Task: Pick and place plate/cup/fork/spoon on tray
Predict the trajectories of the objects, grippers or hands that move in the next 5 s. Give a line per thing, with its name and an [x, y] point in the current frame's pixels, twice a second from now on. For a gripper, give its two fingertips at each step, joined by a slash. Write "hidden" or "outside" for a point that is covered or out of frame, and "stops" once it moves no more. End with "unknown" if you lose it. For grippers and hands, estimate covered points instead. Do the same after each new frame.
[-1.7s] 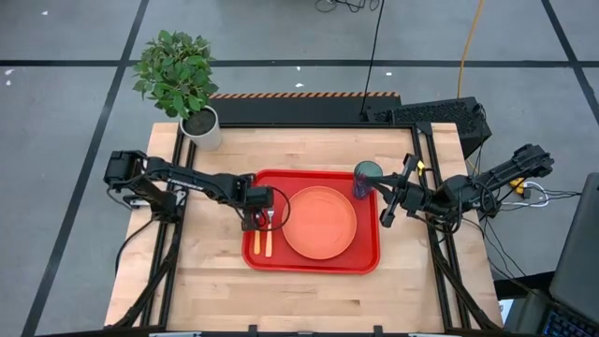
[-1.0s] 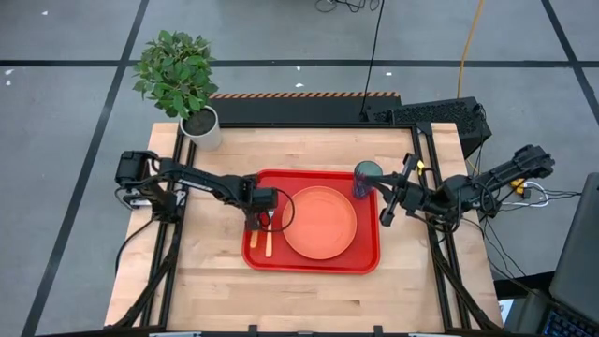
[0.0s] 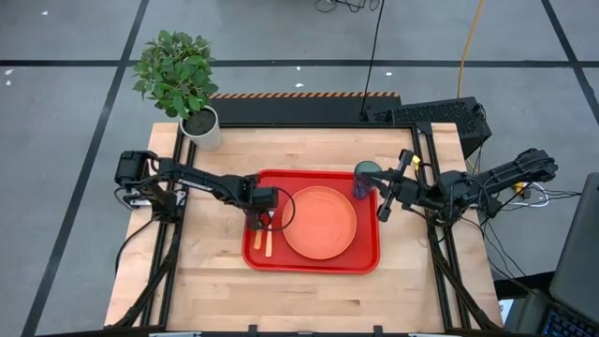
robot's left gripper: [262, 204]/[262, 206] [260, 204]/[260, 207] [261, 204]/[262, 207] [262, 204]/[262, 207] [262, 205]/[262, 207] [264, 204]/[264, 207] [262, 201]/[262, 203] [254, 217]/[254, 220] [254, 227]/[254, 230] stops

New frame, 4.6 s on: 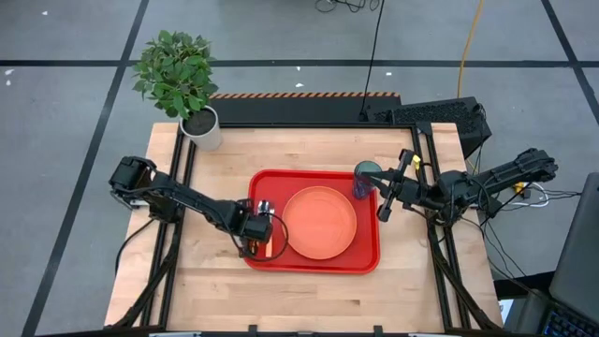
robot's left gripper: [255, 229]/[255, 232] [255, 230]/[255, 232] [267, 225]/[268, 228] [267, 219]/[267, 222] [269, 219]/[269, 221] [268, 218]/[268, 220] [267, 224]/[267, 226] [268, 221]/[268, 223] [271, 222]/[271, 224] [265, 224]/[266, 227] [266, 234]/[266, 237]

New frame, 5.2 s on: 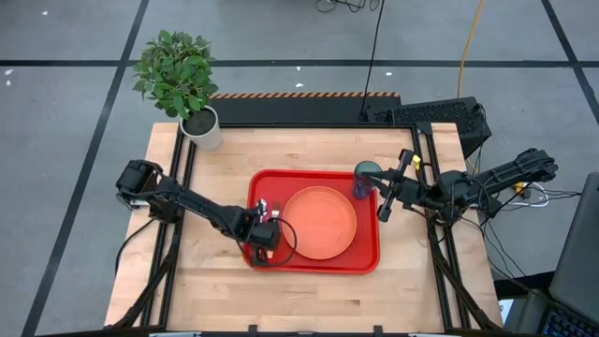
robot's left gripper: [266, 239]/[267, 241] [266, 242]/[267, 245] [268, 251]/[268, 254] [264, 249]/[264, 252] [275, 238]/[275, 241] [274, 235]/[275, 238] [279, 250]/[279, 253] [279, 252]/[279, 255] [284, 240]/[284, 243] [269, 199]/[269, 202] [254, 188]/[255, 191]
robot's right gripper: [362, 174]/[362, 174] [362, 174]/[362, 174] [362, 174]/[362, 174] [362, 173]/[362, 173] [362, 173]/[362, 173] [362, 174]/[362, 174] [362, 173]/[362, 173] [362, 173]/[362, 173] [362, 173]/[362, 173] [370, 173]/[370, 173] [381, 188]/[381, 188]

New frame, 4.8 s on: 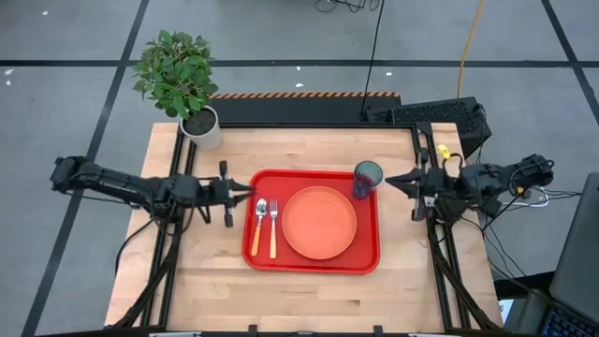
robot's left gripper: [258, 190]/[259, 193] [253, 188]/[253, 191] [251, 182]/[251, 185] [244, 179]/[244, 182] stops
robot's right gripper: [383, 182]/[383, 182] [382, 189]/[382, 189] [389, 189]/[389, 189] [381, 197]/[381, 197] [378, 203]/[378, 203] stops

